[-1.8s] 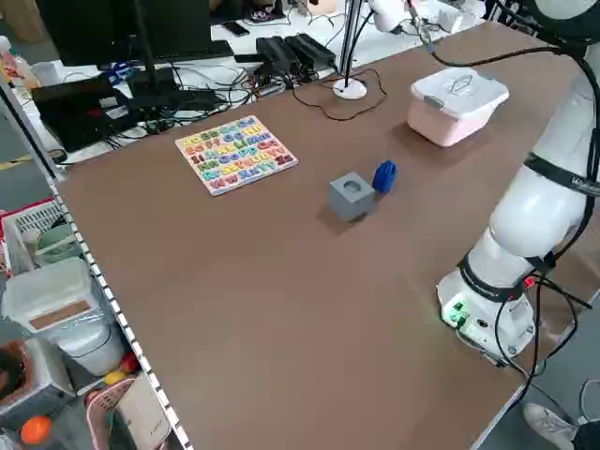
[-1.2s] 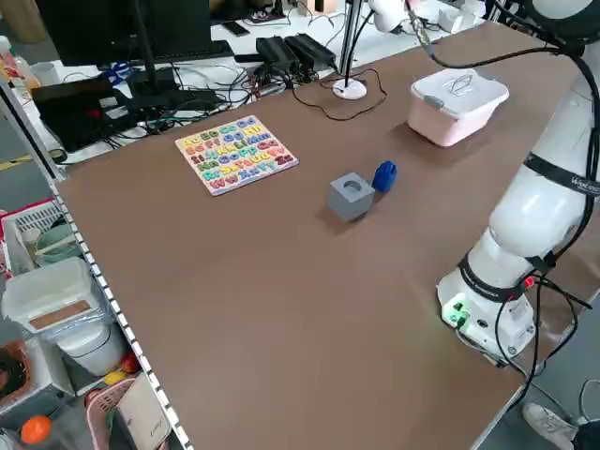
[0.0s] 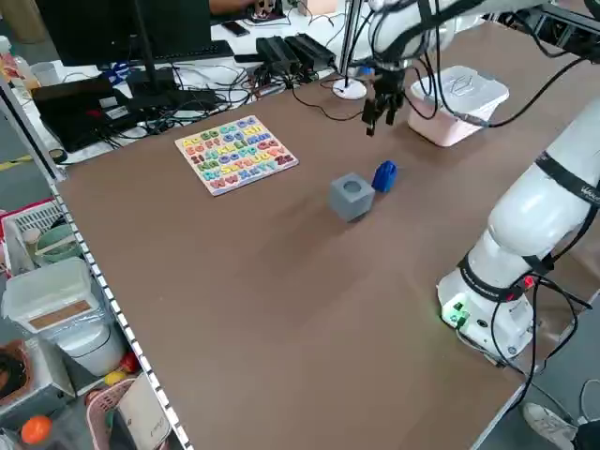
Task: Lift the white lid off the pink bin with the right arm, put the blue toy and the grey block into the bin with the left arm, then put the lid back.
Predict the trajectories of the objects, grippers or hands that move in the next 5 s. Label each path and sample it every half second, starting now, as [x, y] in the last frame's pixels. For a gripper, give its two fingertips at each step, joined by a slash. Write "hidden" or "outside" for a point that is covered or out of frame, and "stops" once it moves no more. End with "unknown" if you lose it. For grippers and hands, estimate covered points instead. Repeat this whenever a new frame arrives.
white lid with handle: [460, 91] [460, 91] [460, 91] [460, 91] [460, 91] [460, 91] [467, 82] [478, 67] hidden hidden hidden
blue toy: [384, 176] [384, 176] [384, 176] [385, 172] [385, 165] [381, 125] [381, 98] [383, 80] [418, 75] [452, 70] hidden
left gripper: [369, 135]/[390, 125] [374, 154]/[392, 144] [379, 172]/[394, 164] [381, 175]/[394, 168] [382, 168]/[392, 161] [378, 128]/[388, 121] [378, 100]/[388, 94] [382, 82]/[390, 75] [419, 77]/[422, 71] [457, 72]/[453, 66] [442, 76]/[440, 70]
right gripper: outside outside outside outside [457, 80]/[472, 84] [462, 80]/[469, 83] [469, 71]/[474, 73] [479, 56]/[484, 58] outside outside outside

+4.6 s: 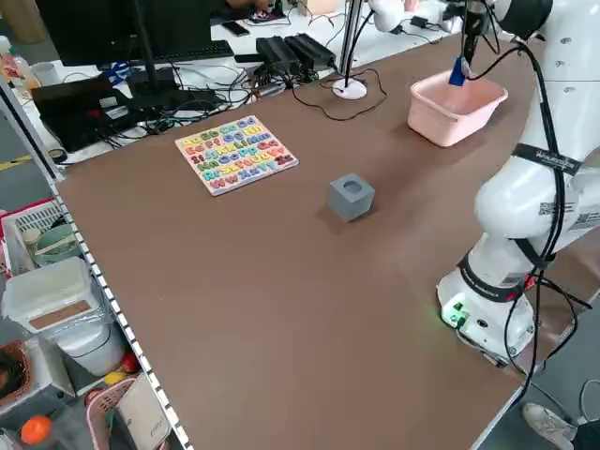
grey block with hole: [352, 196] [352, 196] [352, 196] [352, 196] [352, 196] [352, 196] [352, 196] [352, 196] [360, 168] [374, 120] [399, 94]
left gripper: [464, 71]/[459, 66] [437, 77]/[436, 71] [410, 83]/[412, 77] [385, 96]/[391, 89] [370, 134]/[382, 125] [359, 164]/[375, 154] [355, 181]/[370, 173] [356, 189]/[366, 182] [366, 160]/[372, 154] [380, 110]/[386, 105] [405, 85]/[409, 80]

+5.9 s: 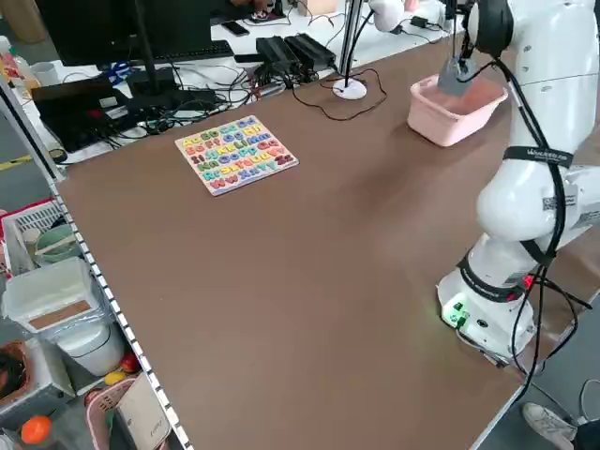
white lid with handle: hidden hidden hidden [481, 41] [473, 58] [466, 76] [465, 81] [463, 85] [462, 89] stops
grey block with hole: [457, 77] [453, 89] [450, 101] [448, 108] [448, 108] [448, 108] hidden hidden hidden hidden hidden
right gripper: outside outside outside outside outside [469, 65]/[473, 67] [467, 69]/[472, 71] [465, 74]/[470, 76] [464, 78]/[469, 80] stops

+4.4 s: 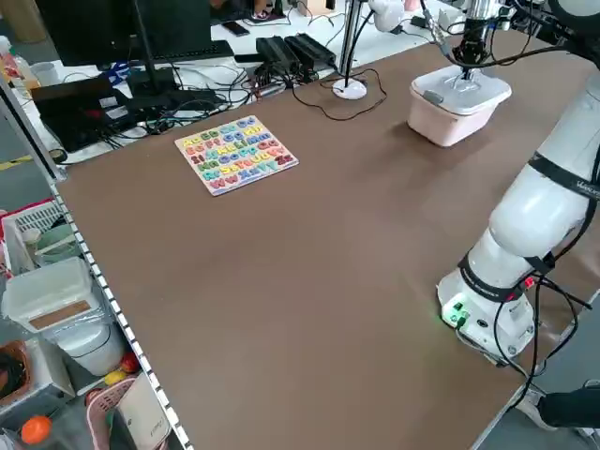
right gripper: [463, 78]/[468, 80] [462, 79]/[466, 81] [461, 80]/[466, 82] [461, 80]/[467, 82] [459, 80]/[468, 82] [455, 78]/[472, 82] [451, 77]/[476, 82] outside outside outside outside

